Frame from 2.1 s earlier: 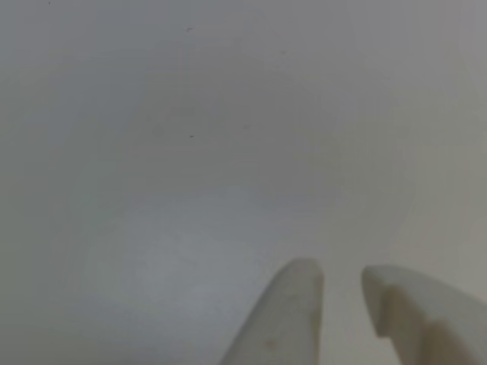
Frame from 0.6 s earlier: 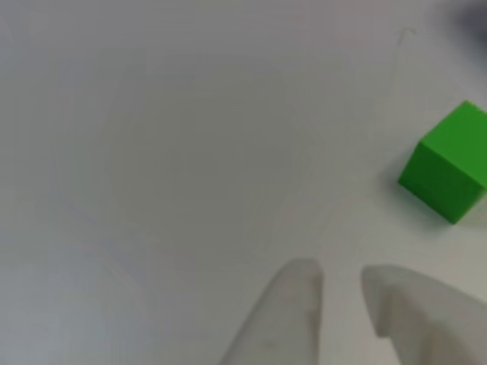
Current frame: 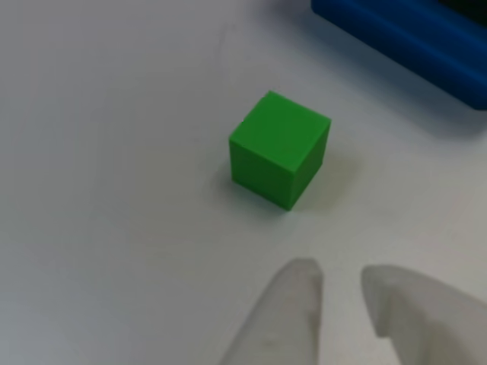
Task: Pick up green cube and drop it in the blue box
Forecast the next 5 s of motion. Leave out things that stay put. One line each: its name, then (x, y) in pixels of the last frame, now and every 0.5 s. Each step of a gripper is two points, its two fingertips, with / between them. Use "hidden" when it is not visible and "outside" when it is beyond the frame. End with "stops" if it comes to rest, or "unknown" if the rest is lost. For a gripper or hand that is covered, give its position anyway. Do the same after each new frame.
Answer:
green cube: (279, 149) (262, 211) (258, 263) (260, 250) (296, 238) (320, 238) (320, 237) (320, 237) (363, 223) (388, 209) (390, 200)
white robot gripper: (309, 262)/(369, 270) (309, 262)/(369, 270) (309, 262)/(369, 270) (309, 262)/(369, 270) (309, 262)/(369, 270) (309, 262)/(393, 270) (309, 262)/(432, 270) (309, 262)/(471, 270) (309, 262)/(485, 270) stops

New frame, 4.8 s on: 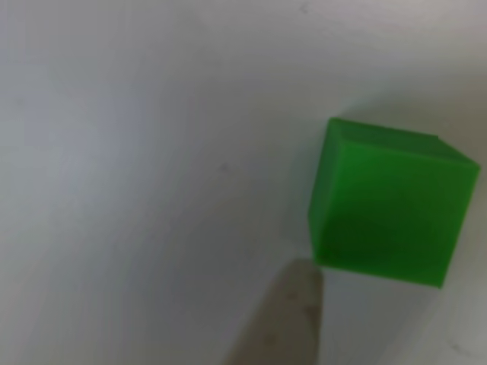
green cube: (389, 201) (391, 199) (416, 250) (431, 281) (435, 288) (428, 290) (419, 290) (411, 290) stops

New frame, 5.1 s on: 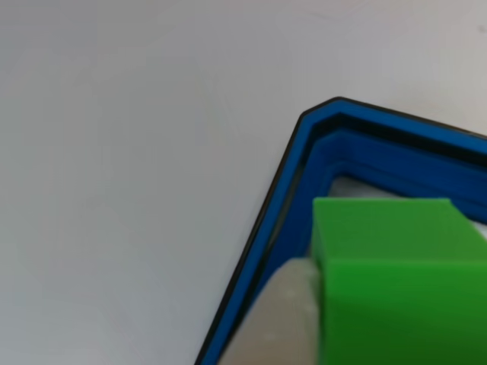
green cube: (411, 290) (411, 290) (411, 290) (411, 290) (390, 279) (339, 249) (287, 139) (257, 4) (269, 20) (292, 43) (316, 62)

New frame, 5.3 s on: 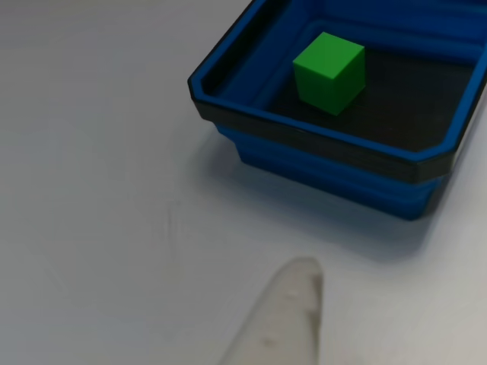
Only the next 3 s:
green cube: (330, 73) (366, 124) hidden hidden hidden hidden hidden
white robot gripper: (309, 262)/(485, 270) (309, 262)/(485, 270) (309, 262)/(485, 270) (309, 262)/(485, 270) (309, 262)/(446, 267) (309, 262)/(396, 268) (309, 262)/(366, 271)

